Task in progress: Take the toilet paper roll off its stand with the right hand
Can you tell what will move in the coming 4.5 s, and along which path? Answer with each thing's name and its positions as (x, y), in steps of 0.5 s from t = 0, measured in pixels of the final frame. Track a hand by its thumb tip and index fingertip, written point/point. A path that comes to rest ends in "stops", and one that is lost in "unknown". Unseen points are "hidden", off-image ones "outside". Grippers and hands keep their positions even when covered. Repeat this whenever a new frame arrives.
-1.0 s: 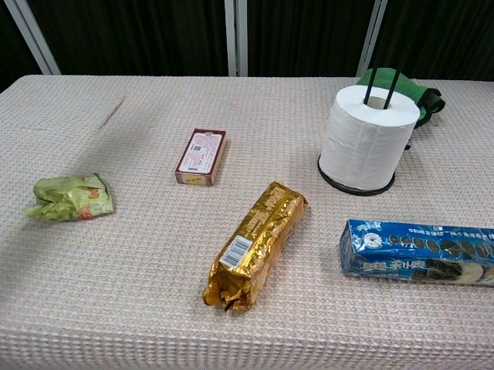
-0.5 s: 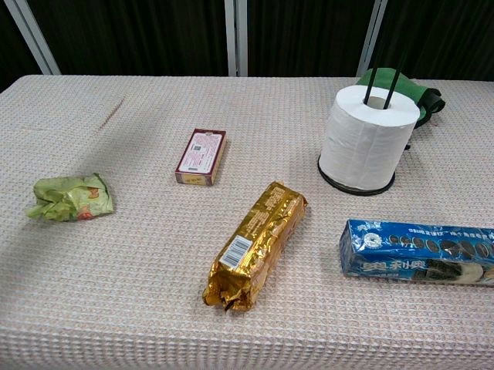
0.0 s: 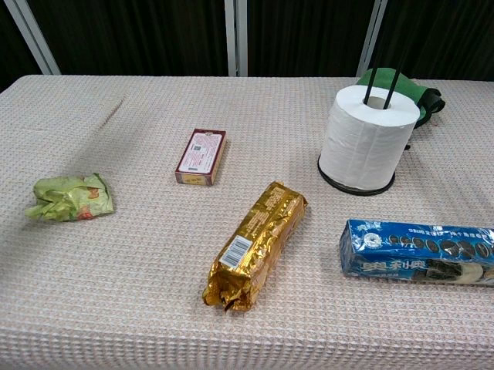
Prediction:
white toilet paper roll: (368, 138) (368, 138) (368, 138) (368, 138) (372, 115) (381, 82) hidden (492, 0) (480, 94) (457, 159)
black wire roll stand: (371, 114) (371, 114) (371, 114) (371, 113) (369, 111) (367, 109) stops
black robot hand: outside (455, 139)/(449, 69) (411, 147)/(403, 81) (393, 149)/(386, 89) (398, 122)/(392, 67) (410, 90)/(406, 30) outside outside outside (491, 193)/(465, 111)

